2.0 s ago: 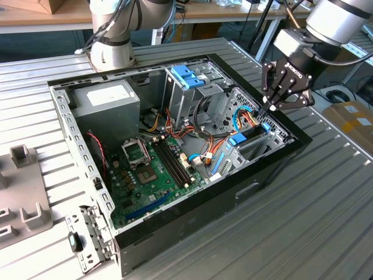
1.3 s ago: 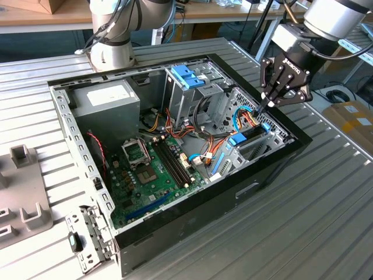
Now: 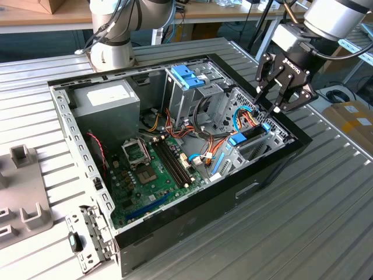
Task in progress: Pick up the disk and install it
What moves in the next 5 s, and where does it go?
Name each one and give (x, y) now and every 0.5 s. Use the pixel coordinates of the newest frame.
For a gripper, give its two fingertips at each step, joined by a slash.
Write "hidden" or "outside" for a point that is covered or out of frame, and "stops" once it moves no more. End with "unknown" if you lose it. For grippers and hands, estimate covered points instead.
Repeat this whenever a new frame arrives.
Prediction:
black drive cable connector: (255, 113) (255, 113) (255, 113) (255, 113) (255, 113) (254, 114) (254, 114) (254, 116) (255, 118) (255, 121) (255, 122)
gripper: (259, 104)/(269, 116) (256, 105)/(267, 117) (254, 106)/(265, 118) (254, 107)/(265, 119) (254, 107)/(264, 119) (257, 111)/(260, 115) (258, 112)/(260, 114) (259, 113)/(261, 115) (260, 115)/(262, 117) (260, 118)/(262, 120) (260, 120)/(262, 122)

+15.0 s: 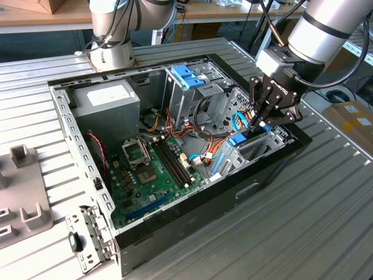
black drive cable connector: (249, 128) (248, 129) (248, 129) (247, 130) (250, 129) (252, 129) (254, 128) (256, 127) (255, 128) (253, 129) (253, 129)
gripper: (253, 129)/(255, 131) (253, 129)/(255, 131) (251, 126)/(257, 133) (252, 125)/(257, 132) (254, 123)/(259, 129) (256, 118)/(262, 125) (258, 116)/(263, 123) (258, 116)/(264, 122) (258, 118)/(261, 121) (255, 127)/(255, 127) (255, 126)/(255, 126)

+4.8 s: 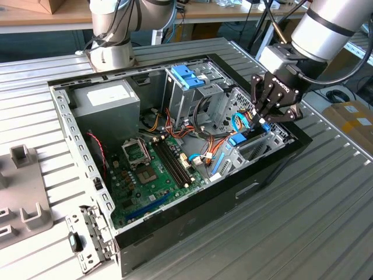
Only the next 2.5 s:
gripper: (255, 126)/(255, 127) (256, 124)/(256, 124) (257, 123)/(257, 123) (259, 122)/(259, 122) (262, 121)/(262, 121) (264, 119)/(264, 119)

